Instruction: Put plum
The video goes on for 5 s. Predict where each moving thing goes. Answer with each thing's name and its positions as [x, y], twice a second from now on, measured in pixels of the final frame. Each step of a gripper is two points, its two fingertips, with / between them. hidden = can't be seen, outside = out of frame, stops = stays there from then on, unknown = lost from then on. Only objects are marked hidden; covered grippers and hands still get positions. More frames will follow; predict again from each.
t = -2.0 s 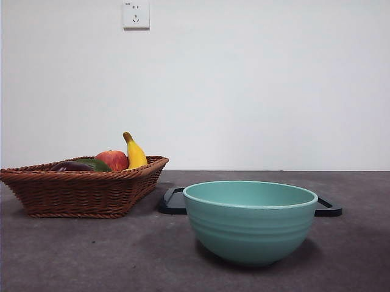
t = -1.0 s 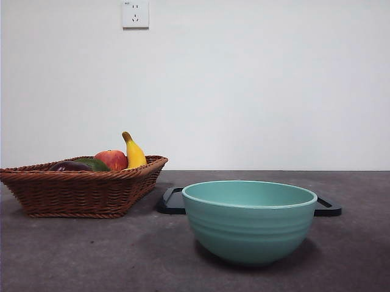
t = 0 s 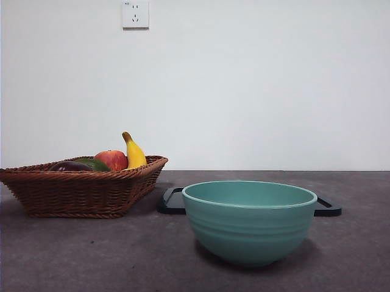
dark purple plum: [70, 181] [70, 181] [70, 181] [70, 181] [70, 181] [70, 181] [70, 181] [69, 181] [102, 115] [198, 74] [244, 180]
left gripper: outside outside outside outside [15, 85]/[62, 64] [50, 140]/[95, 132] [48, 178]/[92, 176] [50, 181]/[91, 179] [82, 118]/[124, 110] [175, 86]/[223, 62] [223, 181]/[270, 181]

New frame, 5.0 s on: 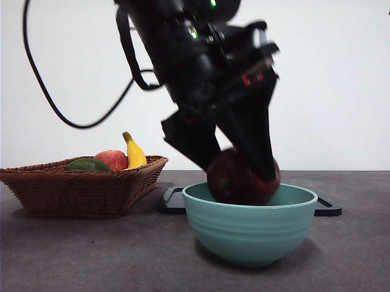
dark purple plum: [244, 178] [252, 213] [249, 216] [249, 217] [249, 217] [249, 217] [249, 217] [249, 217] [249, 217] [251, 203] [236, 150]
teal ribbed bowl: [250, 222] [250, 222] [250, 222] [250, 222] [250, 222] [250, 222] [250, 222] [250, 222] [250, 222] [250, 208] [235, 154]
left gripper: [222, 179]/[270, 179] [229, 210]/[276, 215] [228, 201]/[280, 211] [220, 92]/[259, 73] outside [26, 46]/[42, 4] [12, 62]/[0, 21] [12, 62]/[0, 21] [14, 62]/[0, 20] [14, 61]/[0, 20] [17, 61]/[0, 18]
right gripper: outside outside outside outside outside outside outside [330, 70]/[364, 102] [293, 168]/[316, 176] [277, 194]/[286, 194] [261, 146]/[268, 148]

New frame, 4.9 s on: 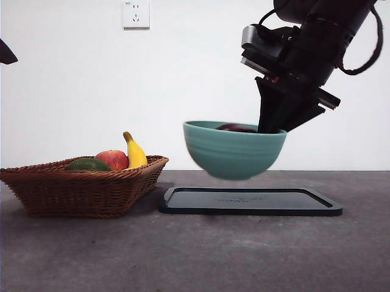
dark purple plum: [236, 144] [238, 171] [237, 180] stops
teal ribbed bowl: [235, 149] [237, 175] [237, 183] stops
left gripper: [16, 61]/[0, 18] [17, 60]/[0, 17] [19, 60]/[0, 16] [25, 59]/[5, 3] [28, 58]/[7, 0] [28, 58]/[7, 0] [63, 44]/[66, 0] [142, 56]/[169, 29] [198, 112]/[228, 99] [220, 152]/[246, 149] [229, 172]/[251, 172]
right gripper: [261, 141]/[268, 142] [261, 168]/[267, 169] [261, 164]/[276, 167] [285, 35]/[305, 46] [342, 3]/[359, 22] [358, 20]/[374, 43] [364, 28]/[381, 53] stops

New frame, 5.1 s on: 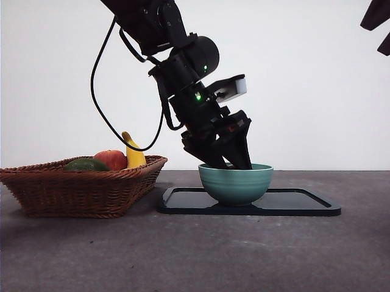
dark purple plum: [237, 180] [237, 178] [211, 139] [135, 42] [91, 78] [70, 160] [74, 181] [80, 181] stops
left gripper: [230, 175]/[251, 176] [230, 179]/[252, 179] [203, 140]/[225, 136] [121, 41]/[149, 30] [73, 77]/[106, 65] [54, 157]/[86, 151] [61, 179]/[96, 177] [62, 158]/[102, 149] [58, 57]/[91, 14] [12, 13]/[28, 0] [8, 12]/[18, 0]
right gripper: [364, 28]/[381, 52] [364, 28]/[381, 52] [364, 28]/[381, 52] [364, 28]/[380, 52] [359, 25]/[376, 50] [358, 24]/[375, 49] [358, 24]/[375, 49] [358, 24]/[375, 49] [346, 17]/[363, 41] [346, 17]/[363, 41] [337, 11]/[356, 34]

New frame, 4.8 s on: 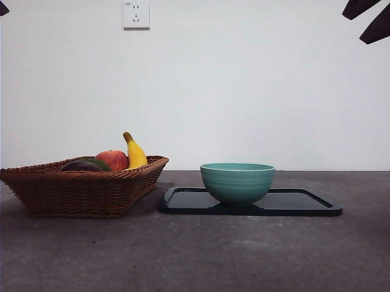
teal ribbed bowl: [238, 184] [238, 184] [238, 184] [238, 184] [239, 183] [253, 133] [269, 57] [255, 145] [251, 198] [247, 222] [245, 223]
right gripper: [346, 17]/[363, 41] [322, 3]/[345, 22] [284, 78]/[310, 90] [261, 141]/[287, 149] [263, 171]/[275, 173] [282, 126]/[287, 127] [304, 49]/[311, 51] [287, 133]/[295, 135] [283, 183]/[291, 184] [275, 180]/[292, 184] [280, 72]/[305, 85]

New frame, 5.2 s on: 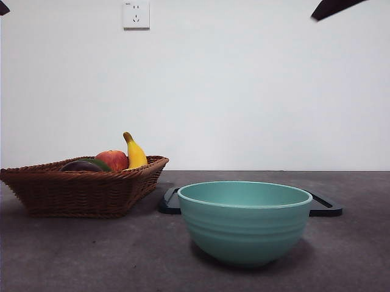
right gripper: [289, 0]/[314, 19] [353, 0]/[375, 0] [353, 0]/[374, 0] outside outside outside outside outside outside outside outside

